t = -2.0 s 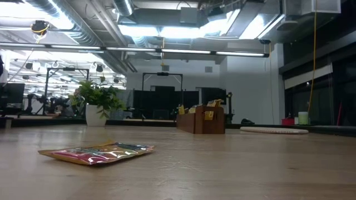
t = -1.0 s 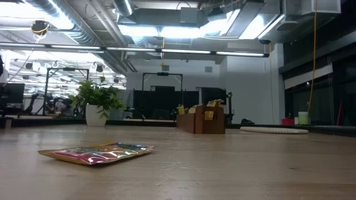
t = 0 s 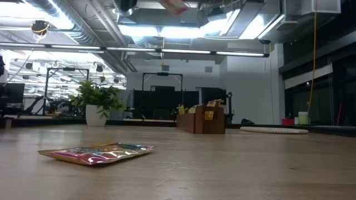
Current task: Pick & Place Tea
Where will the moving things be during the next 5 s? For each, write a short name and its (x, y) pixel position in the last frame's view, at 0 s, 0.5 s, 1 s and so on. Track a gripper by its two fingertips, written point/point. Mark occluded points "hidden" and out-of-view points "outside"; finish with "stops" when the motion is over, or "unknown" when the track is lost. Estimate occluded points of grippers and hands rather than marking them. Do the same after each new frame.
red and yellow tea packet: (174, 4) (182, 36) (190, 67) (195, 87) (197, 95) (197, 98) (197, 101) (195, 103) (195, 109) stops
robot's left gripper: outside (186, 29)/(186, 28) (186, 64)/(186, 64) (192, 84)/(192, 84) (189, 90)/(189, 90) (193, 94)/(193, 94) (192, 94)/(192, 94) (192, 95)/(194, 93) (190, 95)/(196, 92) (187, 72)/(193, 68) (190, 40)/(196, 31)

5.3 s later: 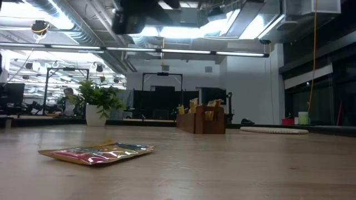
red and yellow tea packet: (97, 153) (97, 153) (97, 153) (96, 152) (95, 152) (108, 148) (121, 133) hidden hidden hidden hidden
robot's left gripper: (173, 26)/(179, 15) (102, 20)/outside (103, 73)/(77, 52) (103, 85)/(78, 68) (110, 136)/(92, 138) (110, 148)/(96, 151) (104, 140)/(104, 140) (159, 29)/(159, 28) outside outside outside

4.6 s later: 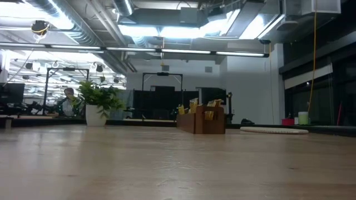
red and yellow tea packet: hidden hidden hidden hidden hidden hidden hidden hidden (203, 49) (199, 82) (196, 91)
robot's left gripper: outside outside outside outside outside outside outside outside (197, 38)/(197, 38) (194, 73)/(194, 73) (190, 78)/(190, 78)

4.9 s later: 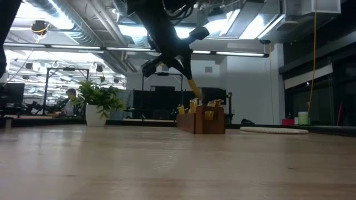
red and yellow tea packet: (195, 89) (199, 95) (202, 96) (203, 97) (205, 99) (206, 99) (204, 100) (204, 103) (205, 113) stops
robot's left gripper: (190, 78)/(190, 78) (194, 85)/(194, 85) (197, 82)/(197, 81) (198, 81)/(198, 81) (198, 90)/(199, 89) (198, 89)/(198, 89) (197, 89)/(197, 89) (198, 88)/(199, 87) (200, 87)/(205, 83) (214, 71)/(218, 67) (234, 4)/(234, 4)

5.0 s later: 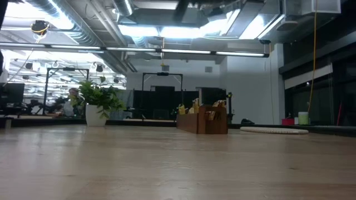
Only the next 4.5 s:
robot's left gripper: (234, 4)/(234, 4) outside outside outside outside outside (117, 17)/(117, 17) (107, 31)/(107, 31) (100, 36)/(100, 36) (94, 44)/(94, 43)
robot's right gripper: outside outside outside outside outside (216, 8)/(216, 10) (248, 25)/(247, 28) (267, 37)/(265, 39) (277, 41)/(276, 43) (281, 54)/(280, 56)

